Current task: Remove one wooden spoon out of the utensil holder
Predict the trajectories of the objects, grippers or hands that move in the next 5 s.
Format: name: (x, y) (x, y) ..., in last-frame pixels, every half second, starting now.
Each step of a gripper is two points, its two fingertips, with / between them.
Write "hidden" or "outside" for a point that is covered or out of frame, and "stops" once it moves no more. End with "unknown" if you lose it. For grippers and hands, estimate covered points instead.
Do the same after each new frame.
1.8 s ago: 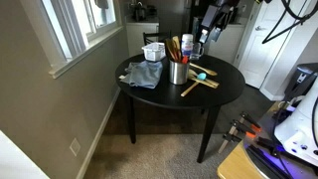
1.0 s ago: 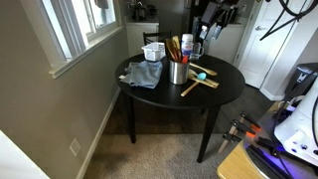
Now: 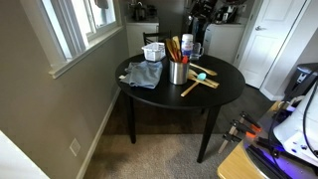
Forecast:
light wooden slotted spoon: (178, 56) (178, 56) (178, 56) (178, 56) (178, 56) (178, 56) (178, 56) (178, 56) (178, 56) (178, 55) (178, 48)
black robot gripper: (189, 21)/(204, 25) (184, 23)/(198, 27) (178, 25)/(193, 30) (180, 28)/(194, 32) (181, 31)/(195, 35) (175, 33)/(190, 38) (171, 35)/(185, 40) (170, 37)/(182, 41) (172, 39)/(180, 42) (175, 40)/(178, 41) (176, 31)/(179, 32)

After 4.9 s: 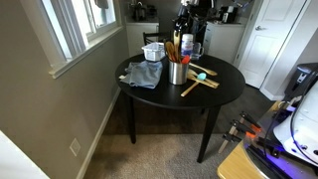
light wooden slotted spoon: (177, 49) (179, 38) (182, 30) (189, 24) (194, 28) (196, 41) (198, 53) (195, 63) (192, 73) (191, 77) (189, 78)
black robot gripper: (176, 33)/(179, 34) (178, 22)/(180, 23) (181, 13)/(183, 14) (188, 6)/(191, 7) (194, 9)/(197, 10) (198, 23)/(200, 24) (200, 36)/(203, 37) (199, 48)/(203, 49) (198, 60)/(202, 61) (197, 58)/(203, 60) (196, 51)/(205, 54)

